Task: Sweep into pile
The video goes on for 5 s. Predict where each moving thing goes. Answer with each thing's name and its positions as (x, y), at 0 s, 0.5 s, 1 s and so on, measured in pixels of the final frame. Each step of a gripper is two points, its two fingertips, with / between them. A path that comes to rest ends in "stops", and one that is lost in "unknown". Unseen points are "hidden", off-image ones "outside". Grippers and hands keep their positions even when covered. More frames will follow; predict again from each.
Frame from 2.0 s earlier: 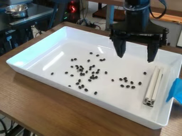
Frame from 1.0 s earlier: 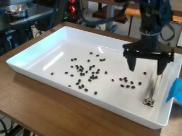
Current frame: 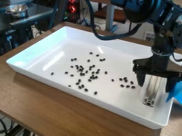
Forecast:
aluminum extrusion bar: (154, 86) (143, 85) (116, 81) (77, 71) (40, 53) (70, 51) (87, 57) (94, 62) (96, 66) (66, 56) (47, 58)
white plastic tray: (100, 75) (100, 75) (100, 75) (98, 76) (90, 81) (90, 81) (90, 81) (91, 80) (91, 80) (91, 80) (89, 83)
black beans: (95, 74) (94, 74) (88, 74) (70, 72) (32, 69) (32, 69) (31, 69) (31, 69) (32, 68) (28, 68) (23, 70)
black robot gripper: (141, 87)/(167, 93) (134, 88)/(151, 93) (108, 84)/(121, 88) (69, 74)/(80, 78) (31, 56)/(41, 59) (60, 55)/(72, 59) (78, 61)/(90, 64) (86, 66)/(98, 69) (88, 70)/(100, 73) (60, 62)/(71, 62) (41, 66)/(53, 63)

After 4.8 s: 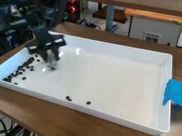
aluminum extrusion bar: (51, 56) (40, 63) (55, 64) (100, 75) (114, 97) (101, 107) (92, 103) (79, 98) (49, 90) (20, 83) (16, 71)
white plastic tray: (90, 81) (87, 86) (85, 89) (85, 89) (85, 89) (85, 89) (85, 88) (86, 88) (86, 88) (85, 89) (84, 90)
black beans: (26, 67) (19, 75) (16, 79) (16, 79) (16, 79) (16, 79) (16, 78) (17, 78) (16, 78) (15, 78) (13, 78)
black robot gripper: (47, 63)/(58, 60) (33, 69)/(47, 67) (48, 70)/(63, 69) (94, 81)/(107, 80) (106, 103)/(122, 104) (93, 113)/(108, 115) (83, 109)/(98, 111) (70, 104)/(84, 106) (37, 95)/(51, 99) (11, 88)/(20, 92) (7, 76)/(17, 79)

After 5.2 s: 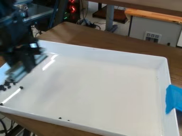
aluminum extrusion bar: (26, 65) (65, 85) (84, 99) (73, 102) (48, 94) (24, 80) (49, 74) (63, 93) (53, 91) (21, 89) (30, 86)
black robot gripper: (15, 69)/(29, 73) (56, 91)/(70, 93) (75, 105)/(90, 107) (63, 109)/(77, 111) (38, 101)/(52, 103) (13, 85)/(26, 89) (37, 79)/(52, 81) (52, 99)/(67, 103) (41, 96)/(55, 100) (8, 94)/(22, 98) (18, 90)/(33, 93)

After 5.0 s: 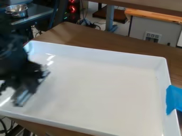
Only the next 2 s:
aluminum extrusion bar: (30, 86) (57, 99) (65, 94) (33, 91) (15, 89)
white plastic tray: (83, 92) (83, 92) (85, 87) (84, 89) (84, 90)
black robot gripper: (18, 90)/(33, 93) (46, 106)/(61, 109) (55, 101)/(69, 104) (22, 96)/(35, 100) (2, 94)/(15, 99)

